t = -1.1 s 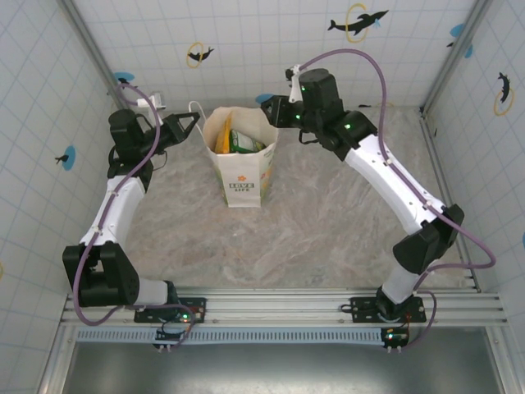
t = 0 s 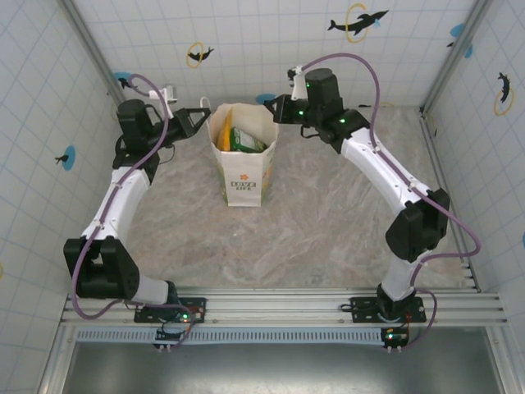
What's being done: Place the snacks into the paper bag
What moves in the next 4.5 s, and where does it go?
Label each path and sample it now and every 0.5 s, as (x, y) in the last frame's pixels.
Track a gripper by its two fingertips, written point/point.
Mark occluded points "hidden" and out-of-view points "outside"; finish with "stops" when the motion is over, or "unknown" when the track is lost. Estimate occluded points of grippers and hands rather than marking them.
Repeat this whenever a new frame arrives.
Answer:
white paper bag: (243, 152) (281, 152) (288, 168) stops
yellow snack packet: (225, 135) (259, 131) (272, 155) (269, 154) stops
green snack packet: (245, 144) (281, 140) (292, 159) (289, 158) stops
robot's left gripper: (210, 111)/(210, 111) (239, 111)/(239, 111) (255, 127)/(255, 127) (248, 128)/(248, 128) (231, 131)/(245, 131) (179, 162)/(208, 156) (155, 206)/(182, 196) (149, 204)/(176, 195) (144, 208)/(171, 198) (145, 209)/(172, 199)
robot's right gripper: (268, 104)/(268, 104) (306, 94)/(306, 95) (322, 117)/(322, 117) (319, 115)/(319, 115) (324, 116)/(336, 117) (347, 162)/(375, 163) (357, 198)/(385, 200) (359, 200)/(388, 202) (361, 198)/(389, 199) (363, 200)/(392, 203)

